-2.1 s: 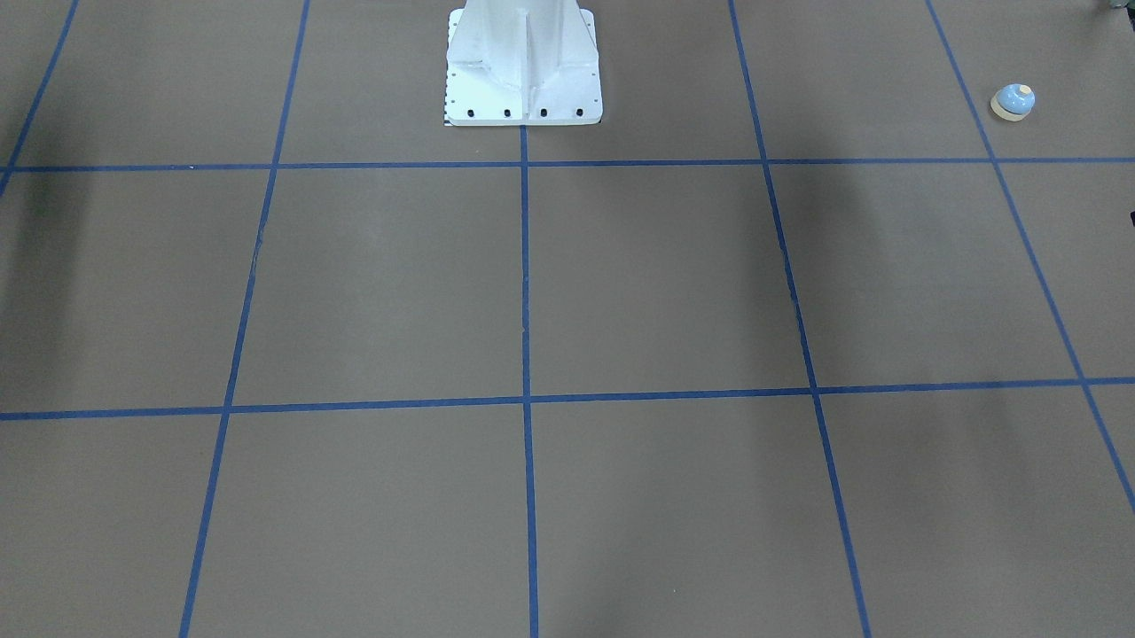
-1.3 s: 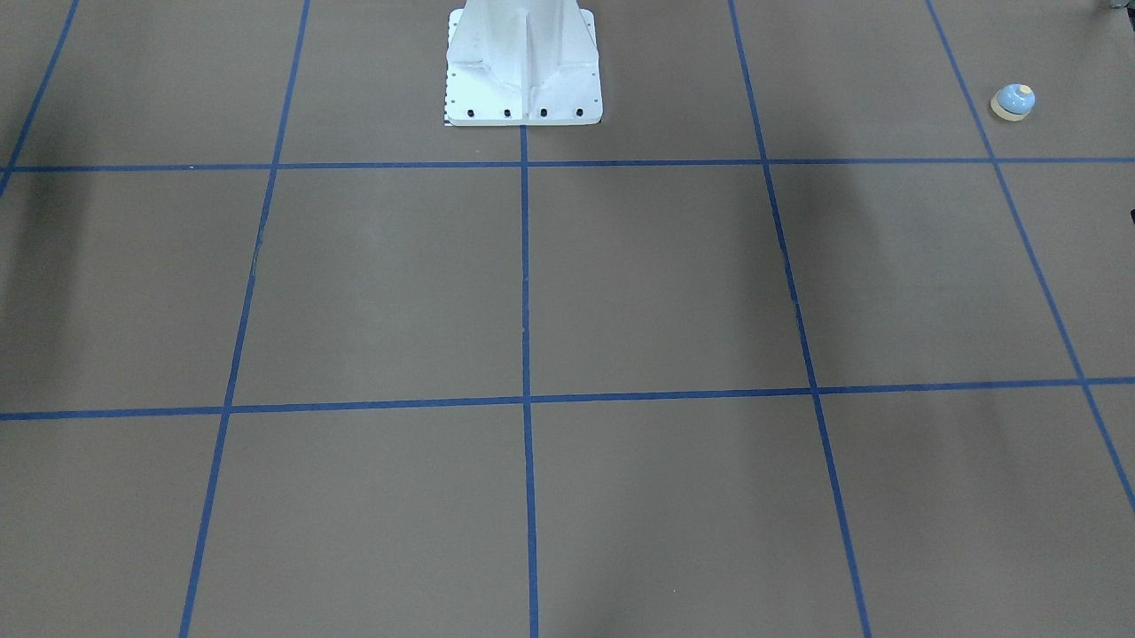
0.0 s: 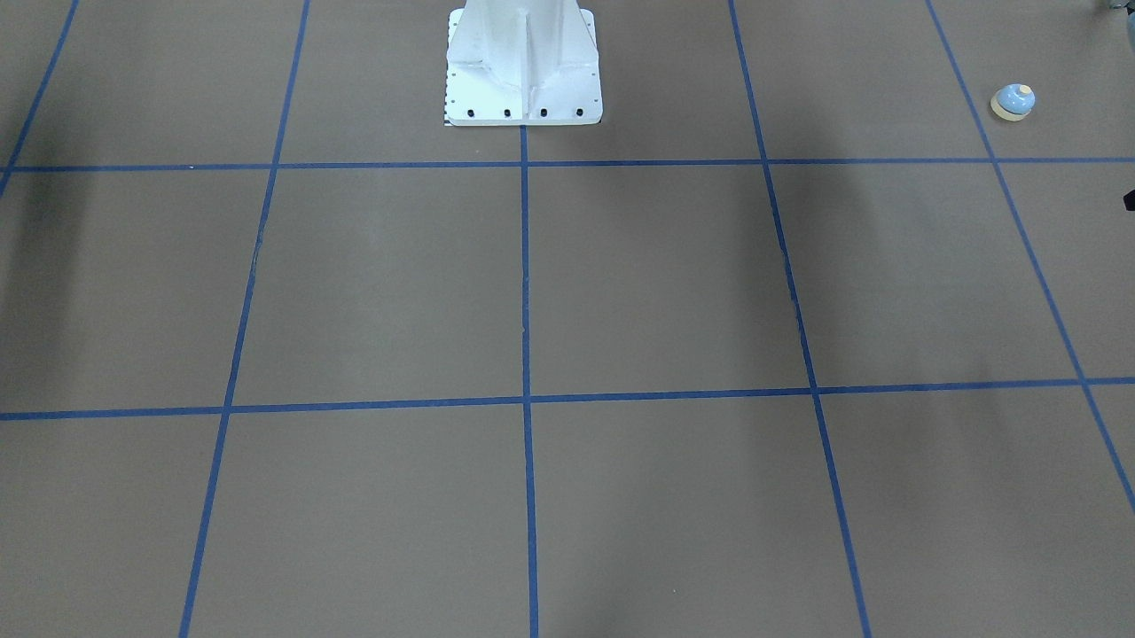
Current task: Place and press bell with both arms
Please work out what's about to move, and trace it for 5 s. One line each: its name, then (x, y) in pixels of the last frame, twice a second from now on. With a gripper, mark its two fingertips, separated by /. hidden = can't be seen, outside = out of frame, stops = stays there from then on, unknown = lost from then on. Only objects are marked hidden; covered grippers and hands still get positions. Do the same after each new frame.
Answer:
robot's left gripper: outside/(1130, 206) outside/(1115, 183) outside/(1088, 142) (1085, 129)/(1032, 129) (1083, 110)/(1033, 108) (1069, 116)/(1020, 114) (1050, 121)/(1003, 120) (1043, 117)/(997, 116) (1034, 104)/(990, 103) (1040, 97)/(995, 96) (1031, 103)/(986, 103)

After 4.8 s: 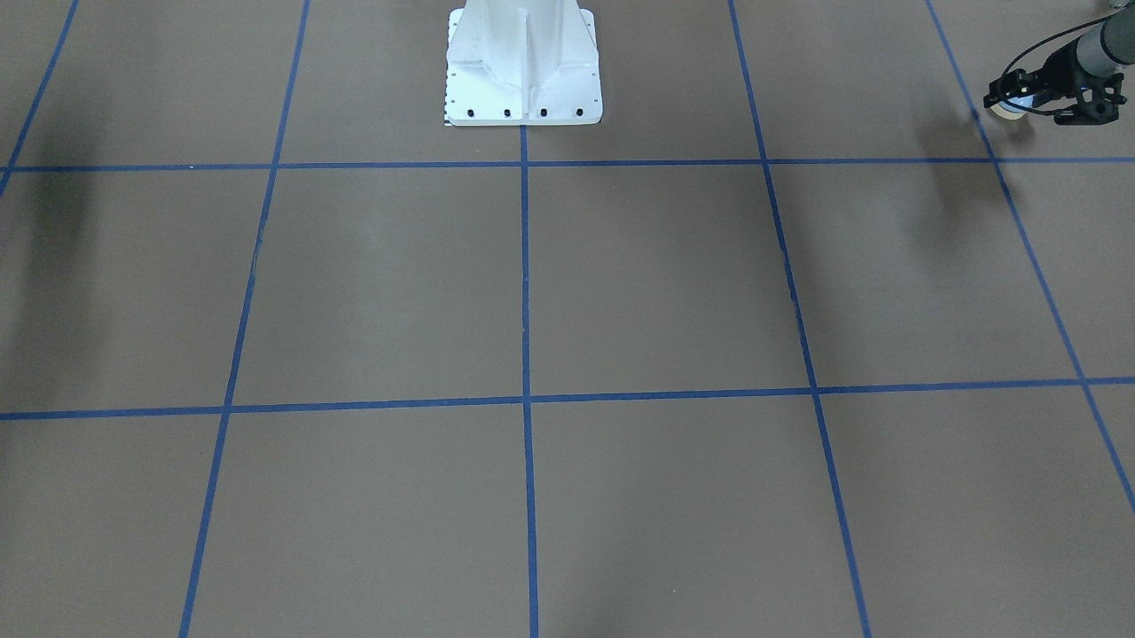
small blue bell: (1013, 103) (1013, 103) (1013, 103) (1010, 99) (1003, 91) (989, 99) (976, 108) (957, 133) (932, 172) (853, 212) (736, 253)
robot's left gripper: (1034, 102)/(988, 102) (1032, 102)/(987, 102) (1032, 101)/(989, 102) (1025, 101)/(992, 102) (1015, 87)/(983, 87) (993, 81)/(965, 79) (978, 104)/(949, 99) (975, 127)/(945, 120) (945, 176)/(914, 169) (894, 217)/(858, 213) (766, 251)/(720, 251)

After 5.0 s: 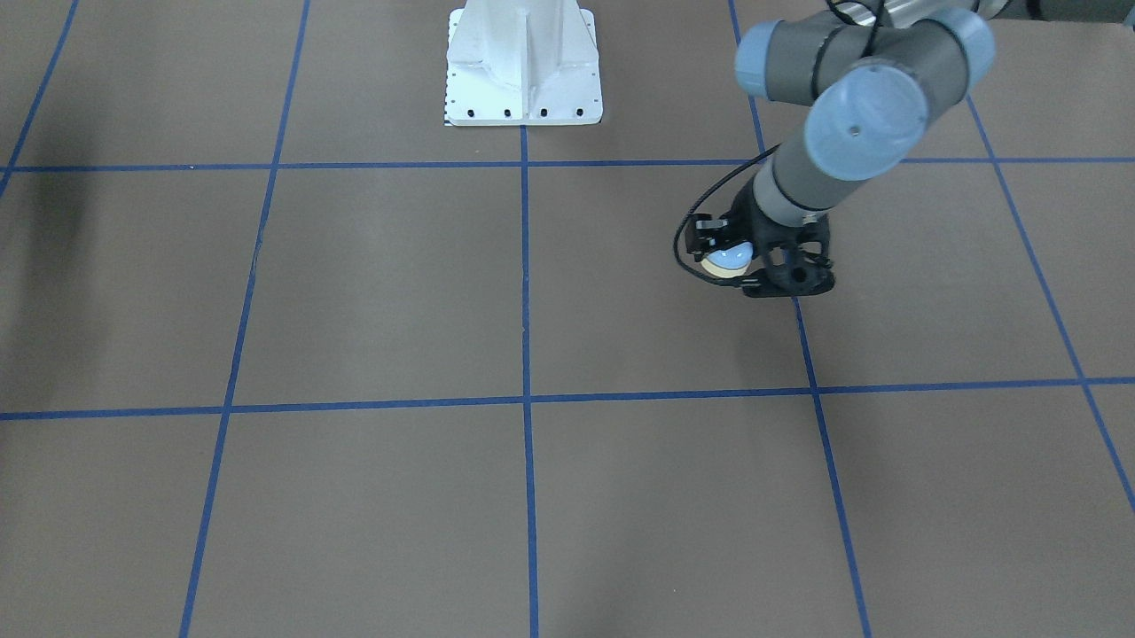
small blue bell: (725, 257) hidden hidden hidden hidden hidden (525, 324) stops
robot's left gripper: (752, 253)/(706, 254) (602, 294)/(554, 299) (566, 313)/(521, 317) (553, 314)/(510, 318) (548, 310)/(504, 314) (551, 309)/(499, 314) (564, 315)/(500, 321) (697, 309)/(631, 312) (834, 280)/(770, 275) (861, 273)/(797, 267) (862, 272)/(798, 267)
robot's right gripper: outside outside outside outside outside outside outside (210, 320)/(135, 327) (449, 271)/(413, 269) (508, 272)/(508, 272) (523, 295)/(523, 295)

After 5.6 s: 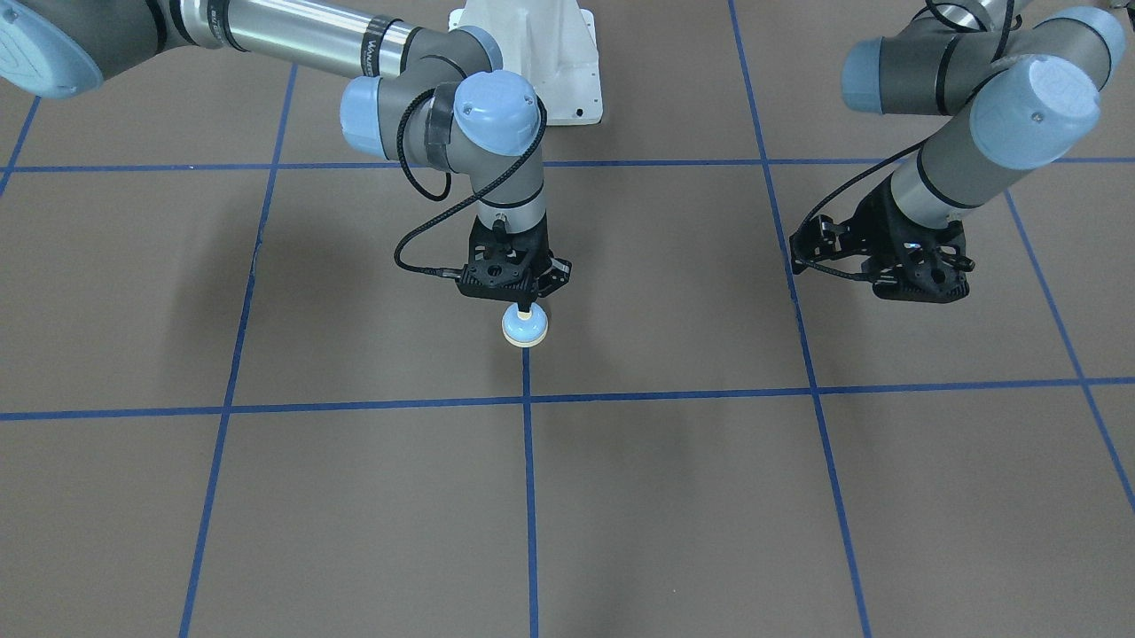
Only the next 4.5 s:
robot's left gripper: (861, 272)/(797, 267) (861, 273)/(797, 267) (861, 272)/(797, 267) (869, 273)/(804, 267) (985, 269)/(918, 256) outside/(1099, 233) outside stops
robot's right gripper: (528, 307)/(528, 307) (524, 317)/(524, 317) (528, 314)/(528, 314) (465, 314)/(465, 314) (218, 317)/(218, 317) outside outside stops

